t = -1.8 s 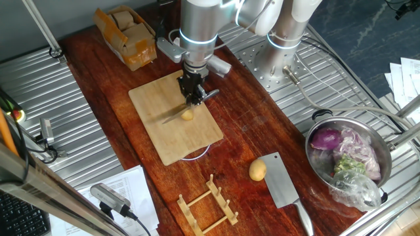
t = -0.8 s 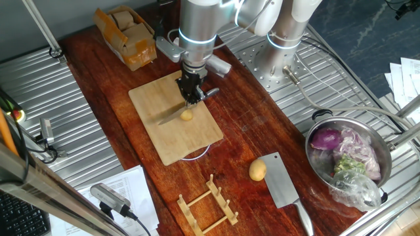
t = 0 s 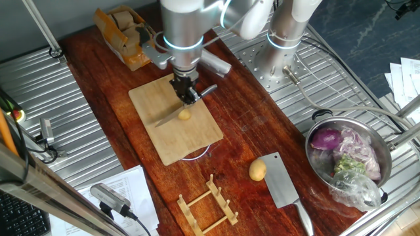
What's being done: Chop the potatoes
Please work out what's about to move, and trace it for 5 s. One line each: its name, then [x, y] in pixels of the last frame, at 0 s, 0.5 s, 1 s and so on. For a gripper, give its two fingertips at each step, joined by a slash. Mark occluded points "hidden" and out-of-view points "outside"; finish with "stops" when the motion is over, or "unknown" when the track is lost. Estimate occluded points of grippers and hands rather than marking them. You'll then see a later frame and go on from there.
slim steel knife: [186, 106] [185, 107] [185, 106] [183, 106] [180, 109] stops
gripper: [186, 106]/[186, 106] [183, 107]/[183, 107] [183, 106]/[183, 105] [181, 106]/[181, 106] [178, 109]/[178, 109] [178, 111]/[178, 111] stops

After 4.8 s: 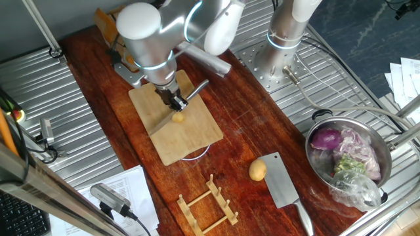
gripper: [176, 110]/[176, 110] [176, 113]/[176, 113] [175, 112]/[175, 112] [175, 112]/[175, 112] [176, 112]/[176, 112] [178, 114]/[174, 111] [183, 109]/[179, 106] [187, 108]/[183, 104] stops

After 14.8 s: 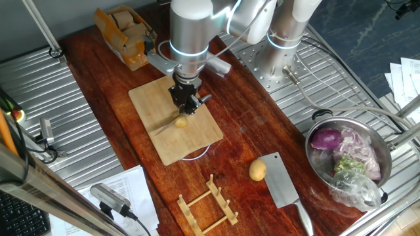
gripper: [186, 116]/[182, 113] [185, 116]/[182, 114] [183, 115]/[183, 115] [182, 116]/[182, 115] [181, 116]/[181, 116] [181, 115]/[181, 115] [181, 113]/[181, 113] [180, 112]/[180, 112] [178, 114]/[178, 114] stops

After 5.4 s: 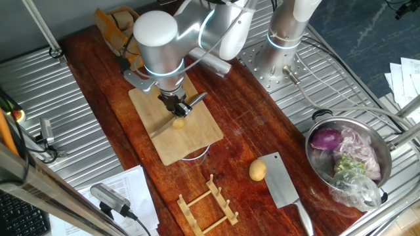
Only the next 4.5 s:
gripper: [178, 116]/[178, 116] [178, 116]/[177, 116] [178, 116]/[177, 116] [179, 117]/[176, 114] [179, 117]/[176, 115] [179, 117]/[176, 115] [179, 117]/[176, 115] [183, 114]/[179, 111] [185, 113]/[181, 110] [186, 112]/[181, 109]

